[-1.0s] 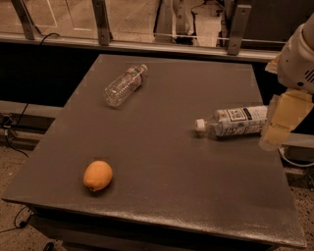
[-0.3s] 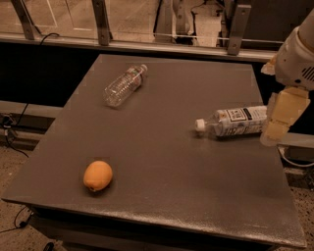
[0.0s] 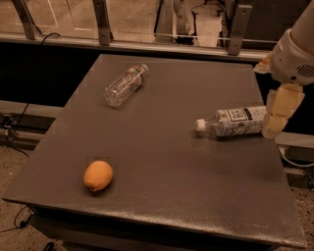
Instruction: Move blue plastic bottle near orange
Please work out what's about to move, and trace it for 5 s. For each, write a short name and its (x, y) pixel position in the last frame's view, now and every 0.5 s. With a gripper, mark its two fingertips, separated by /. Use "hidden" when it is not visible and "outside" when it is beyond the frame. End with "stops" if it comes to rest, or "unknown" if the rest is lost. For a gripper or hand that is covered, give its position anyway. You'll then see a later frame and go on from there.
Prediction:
blue-labelled plastic tea bottle: (238, 122) (238, 122) (238, 122) (237, 120) (231, 116) (210, 115) (194, 130) (183, 146) (179, 160) (173, 167) (163, 170)
robot gripper with yellow fingers: (254, 70)/(268, 136) (242, 79)/(264, 138) (235, 95)/(258, 144) (234, 108)/(247, 137) (226, 103)/(239, 128) (206, 102)/(222, 129) (189, 114)/(204, 144) (179, 129)/(194, 161) (174, 143)/(191, 176) (168, 149)/(188, 182) (158, 152)/(181, 184)

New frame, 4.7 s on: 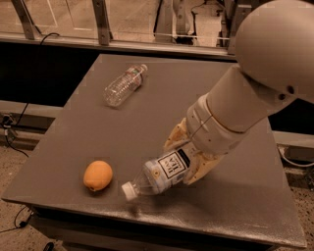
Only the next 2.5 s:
blue-labelled plastic tea bottle: (170, 168) (160, 171) (153, 173) (145, 174) (135, 173) (140, 170)
orange: (98, 175) (98, 175) (98, 175) (98, 175) (98, 175) (106, 166)
robot gripper with yellow fingers: (164, 151)/(186, 183) (154, 153)/(178, 184) (146, 154)/(171, 184) (138, 156)/(164, 184) (128, 156)/(155, 183) (116, 134)/(175, 195)

